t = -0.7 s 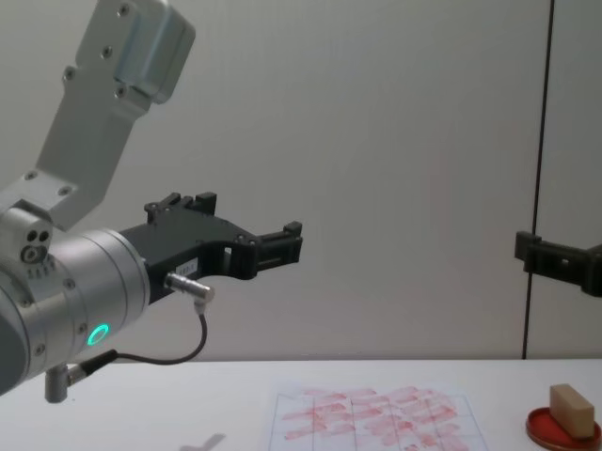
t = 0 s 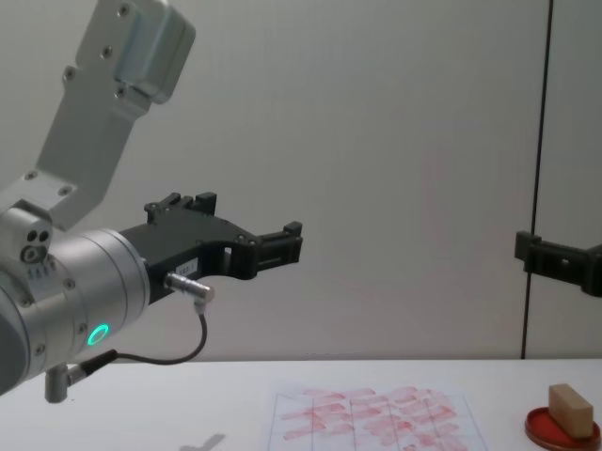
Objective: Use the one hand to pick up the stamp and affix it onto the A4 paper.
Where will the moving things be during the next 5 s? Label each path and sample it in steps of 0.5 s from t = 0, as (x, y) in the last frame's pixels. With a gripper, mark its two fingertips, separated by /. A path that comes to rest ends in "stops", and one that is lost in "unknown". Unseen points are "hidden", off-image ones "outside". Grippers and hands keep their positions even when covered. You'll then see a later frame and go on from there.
wooden block stamp: (572, 411) (572, 411) (572, 411) (572, 411) (572, 411) (572, 411) (572, 411) (573, 412) (578, 417) (579, 411) (553, 350)
right gripper: (521, 243)/(600, 218) (523, 246)/(600, 221) (535, 265)/(600, 239) (558, 311)/(600, 283) (568, 355)/(600, 325) (563, 386)/(600, 357) (558, 404)/(600, 381) (564, 415)/(597, 403) (571, 422)/(592, 414) (572, 415)/(592, 409) (547, 353)/(567, 347)

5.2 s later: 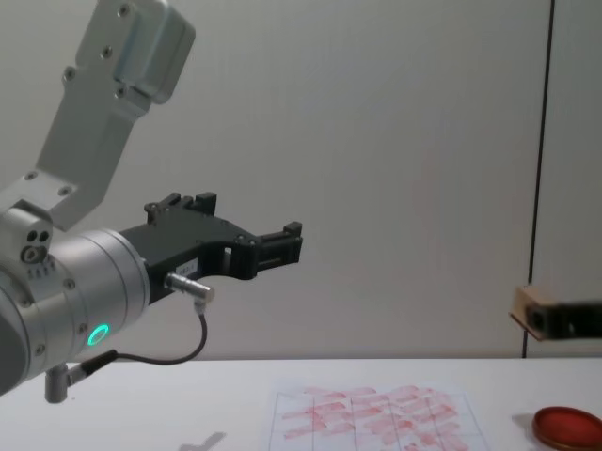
wooden block stamp: (536, 313) (473, 360) (430, 422) (445, 449) hidden (462, 449) (490, 426) (526, 395) (562, 365) (569, 386) (576, 408)
gridded paper with red marks: (376, 429) (376, 429) (376, 429) (378, 430) (386, 436) (390, 431) (390, 428) stops
right gripper: (530, 317)/(551, 311) (469, 363)/(490, 356) (427, 427)/(450, 418) (442, 449)/(465, 448) outside (459, 449)/(482, 449) (487, 428)/(509, 426) (522, 400)/(543, 395) (557, 372)/(578, 365) (552, 387)/(589, 376) (547, 401)/(600, 387)

